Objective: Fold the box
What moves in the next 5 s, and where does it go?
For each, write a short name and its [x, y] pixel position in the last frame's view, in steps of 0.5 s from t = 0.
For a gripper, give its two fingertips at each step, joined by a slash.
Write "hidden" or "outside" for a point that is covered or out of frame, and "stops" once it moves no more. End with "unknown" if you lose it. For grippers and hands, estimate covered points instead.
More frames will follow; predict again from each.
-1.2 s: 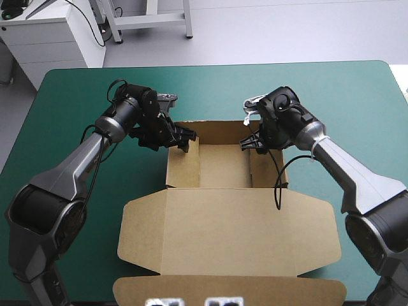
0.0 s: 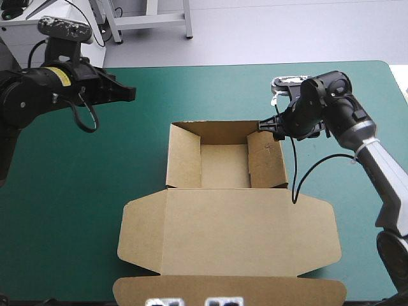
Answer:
brown cardboard box: [228, 220] [239, 214] [250, 209] [276, 196] [328, 169] [350, 159] stops
left gripper: [110, 78]/[114, 79] [99, 131]/[103, 132] [88, 184]/[93, 185] [83, 217]/[88, 219] [87, 219]/[92, 221] [88, 221]/[93, 223] [85, 223]/[90, 225] [81, 228]/[86, 230] [83, 239]/[88, 241] stops
right gripper: [277, 140]/[310, 136] [286, 140]/[308, 138] [294, 140]/[305, 139] [299, 140]/[303, 140] outside outside outside outside [345, 203]/[351, 202] [334, 242]/[339, 240] [333, 246]/[338, 244]

